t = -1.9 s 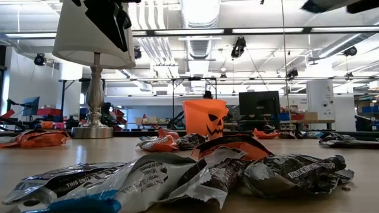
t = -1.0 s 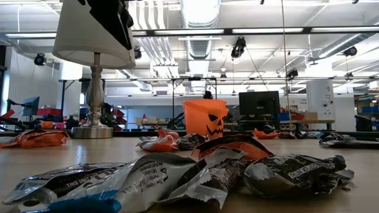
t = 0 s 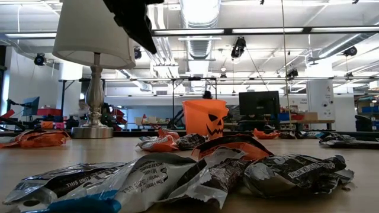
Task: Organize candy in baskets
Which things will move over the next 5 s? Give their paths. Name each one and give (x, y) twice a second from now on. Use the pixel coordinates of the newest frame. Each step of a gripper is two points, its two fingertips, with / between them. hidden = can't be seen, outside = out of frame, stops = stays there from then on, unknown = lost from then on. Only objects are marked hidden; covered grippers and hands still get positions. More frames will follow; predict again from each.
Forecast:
dark brown and silver candy bar: (337, 138) (337, 138) (337, 138) (337, 138) (337, 138) (337, 138) (338, 139) (337, 140) (327, 129) (283, 84) (236, 33)
robot's left gripper: (155, 52)/(154, 49) (152, 57)/(151, 53) (118, 65)/(114, 63) (116, 66)/(111, 64) (116, 66)/(111, 64) (117, 65)/(113, 63) (119, 65)/(114, 63) (119, 65)/(115, 63) (118, 65)/(113, 63) (126, 63)/(122, 60) (170, 15)/(165, 2)
robot's right gripper: outside (367, 44)/outside (328, 70)/(339, 68) (327, 95)/(339, 95) (326, 111)/(340, 112) (326, 124)/(340, 126) (332, 137)/(345, 139) (336, 140)/(340, 141) (331, 137)/(333, 137) (279, 86)/(279, 86) (234, 33)/(235, 34)

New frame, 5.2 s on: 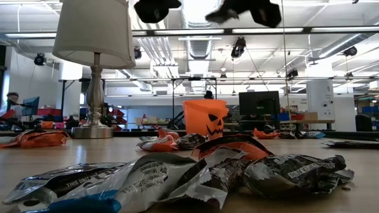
dark brown and silver candy bar: (221, 15) hidden hidden hidden hidden hidden (123, 22) (68, 15) hidden hidden hidden
robot's left gripper: (179, 3)/outside outside outside outside outside outside outside outside outside outside outside
robot's right gripper: (222, 17)/(223, 18) outside outside outside outside outside outside outside outside outside/(239, 2) (252, 2)/(247, 14)

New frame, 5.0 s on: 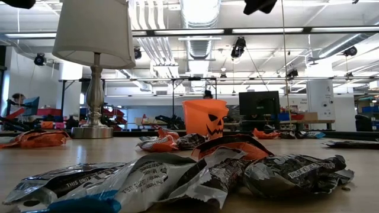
dark brown candy bar with white lettering: (297, 175) (297, 175) (297, 175) (297, 175) (297, 175) (298, 174) (298, 170) (289, 111) (237, 40) (200, 9) (189, 2)
brown candy bar with silver crimped end: (209, 177) (209, 177) (209, 177) (209, 177) (209, 177) (207, 176) (202, 173) stops
silver and blue candy packet: (126, 186) (126, 186) (126, 186) (126, 186) (126, 186) (124, 186) (120, 185) stops
robot's left gripper: outside (54, 23)/(50, 11) (85, 30)/(85, 24) (85, 31)/(85, 25) (87, 30)/(85, 24) (87, 30)/(85, 24) (87, 29)/(86, 23) (91, 27)/(89, 20) (134, 8)/outside outside (187, 1)/outside
robot's right gripper: (252, 2)/(247, 14) (262, 62)/(252, 69) (274, 65)/(258, 76) (303, 86)/(272, 104) (321, 111)/(284, 129) (343, 164)/(298, 170) (332, 182)/(317, 183) (354, 125)/(348, 127) (231, 48)/(231, 49) (207, 8)/(207, 10) (201, 6)/(202, 8)

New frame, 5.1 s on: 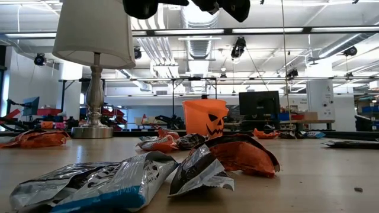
robot's left gripper: (188, 1)/outside outside outside (164, 12)/(164, 11) (57, 6)/(56, 6) outside outside outside outside outside (62, 0)/outside
robot's right gripper: (202, 7)/(202, 8) (204, 5)/(204, 7) (206, 3)/(206, 5) (211, 3)/(211, 14) (216, 9)/(218, 19) (215, 9)/(217, 19) (215, 9)/(218, 20) (216, 9)/(218, 21) (230, 23)/(232, 33) (235, 56)/(239, 65) (249, 86)/(252, 99)

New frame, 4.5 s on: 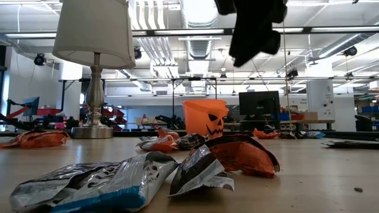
orange candy packet with dark edge: (236, 155) (236, 155) (236, 155) (235, 154) (236, 152) (226, 112) (216, 71) (212, 64) (212, 78) (211, 92) hidden
robot's left gripper: outside (62, 0)/outside outside outside outside outside (76, 4)/outside (99, 22)/(102, 19) (112, 29)/(117, 27) (117, 36)/(123, 35) (119, 40)/(125, 40)
robot's right gripper: (235, 56)/(239, 65) (249, 86)/(252, 99) (233, 88)/(238, 107) (246, 154)/(251, 160) (251, 161)/(252, 162) (251, 117)/(251, 117) (224, 61)/(224, 61) (216, 65)/(216, 65) (214, 81)/(214, 81) (213, 91)/(213, 92) (213, 92)/(216, 93)

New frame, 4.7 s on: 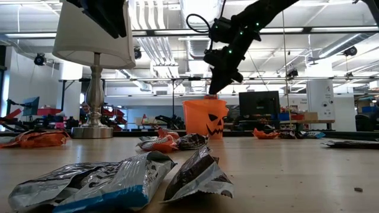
small dark wrapped candy: (287, 135) (287, 135) (287, 135) (287, 135) (287, 135) (287, 135) (287, 135) (287, 135) (285, 135) (286, 130) (283, 113)
robot's left gripper: (117, 38)/(124, 37) (120, 42)/(125, 42) (121, 43)/(126, 44) (119, 43)/(123, 45) (112, 48)/(114, 51) stops
robot's right gripper: (211, 93)/(212, 94) (223, 91)/(226, 92) (247, 93)/(250, 94) (261, 108)/(266, 107) (278, 114)/(284, 111) (283, 123)/(290, 119) (287, 135)/(294, 131) (287, 137)/(293, 134) (285, 139)/(289, 138) (290, 136)/(290, 136) (287, 112)/(288, 112)

